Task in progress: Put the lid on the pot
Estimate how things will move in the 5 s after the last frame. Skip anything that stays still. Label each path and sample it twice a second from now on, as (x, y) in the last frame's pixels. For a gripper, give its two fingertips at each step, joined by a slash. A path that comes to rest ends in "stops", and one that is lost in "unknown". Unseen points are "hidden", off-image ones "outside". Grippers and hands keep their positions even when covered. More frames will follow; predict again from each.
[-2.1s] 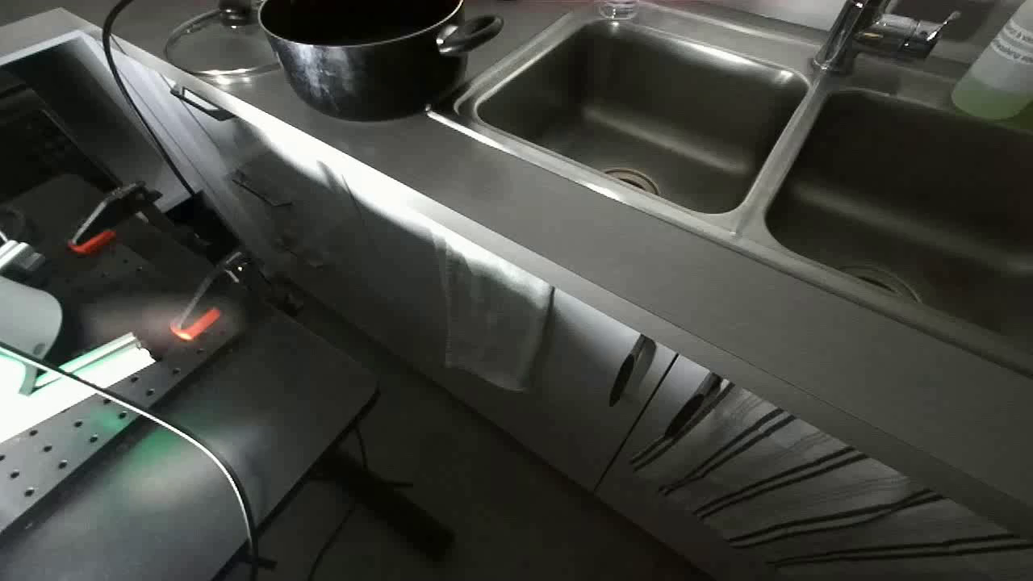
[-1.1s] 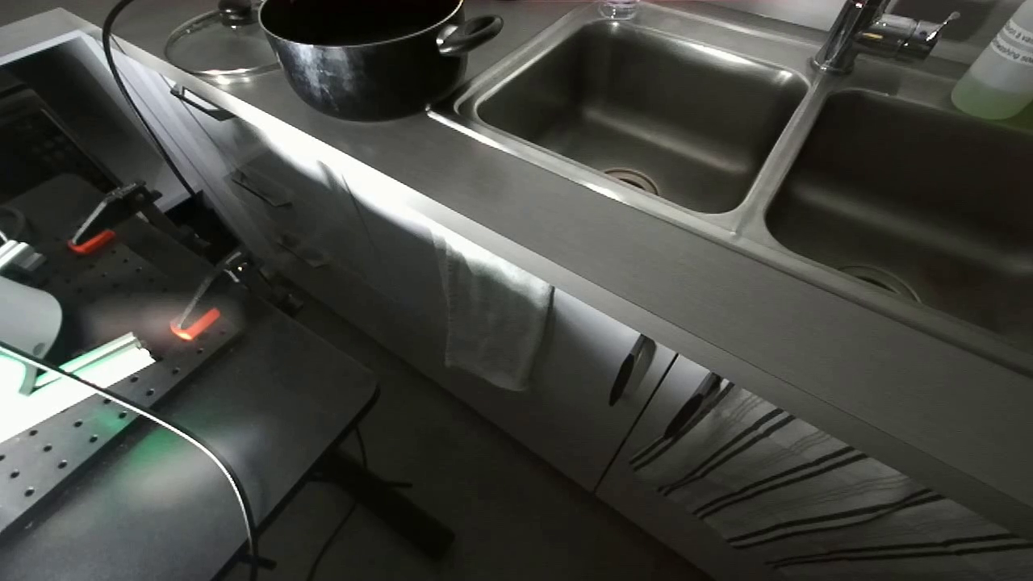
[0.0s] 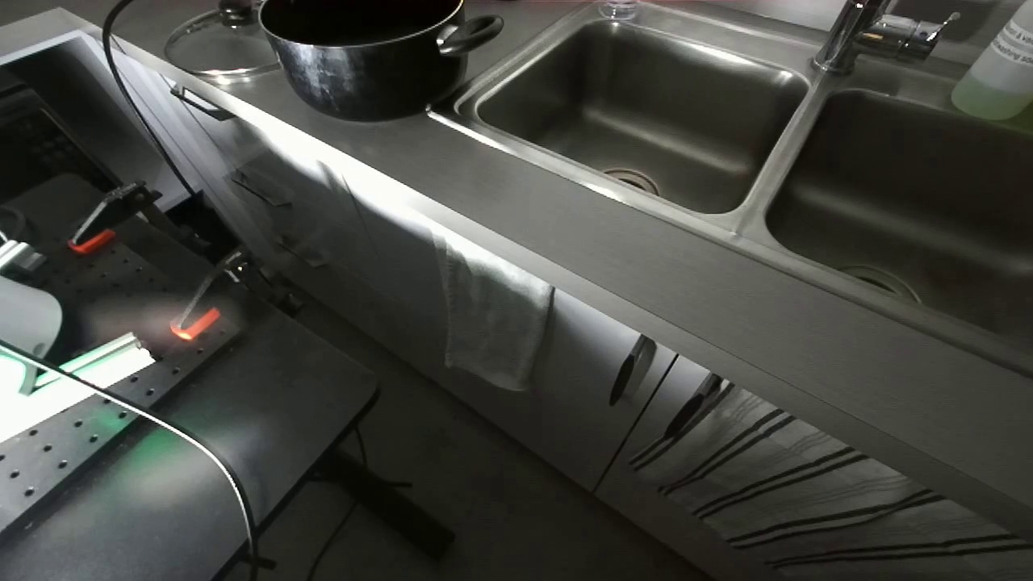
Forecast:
glass pot lid with black knob: (234, 40) (234, 40) (234, 40) (234, 41) (231, 42) (229, 42) (196, 28) hidden hidden hidden hidden
robot gripper: outside outside outside (193, 16)/(275, 6) (214, 22)/(260, 11) (216, 21)/(255, 11) (177, 7)/(215, 2) outside outside outside outside

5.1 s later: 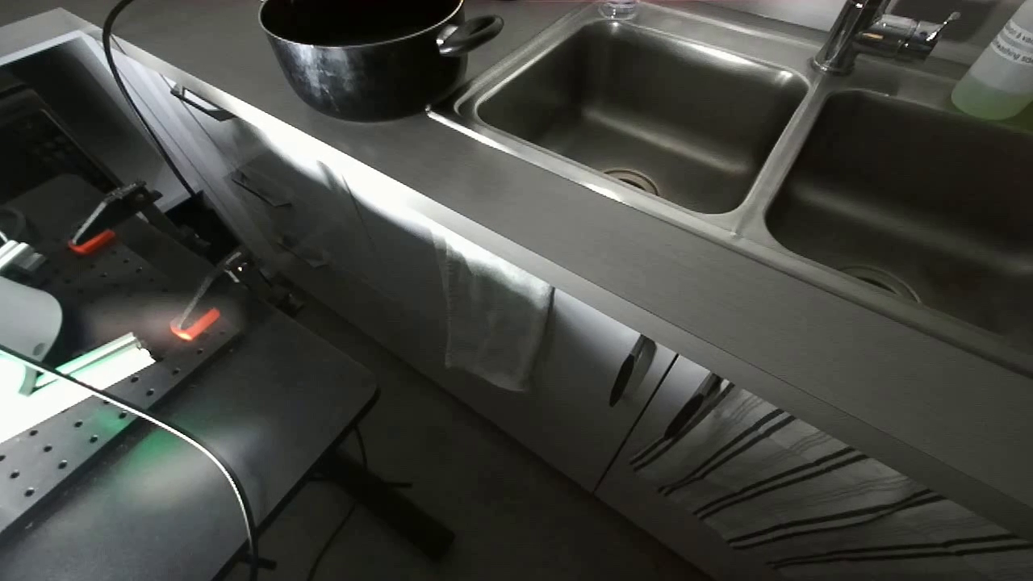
glass pot lid with black knob: hidden hidden hidden (334, 0) (347, 0) (358, 1) stops

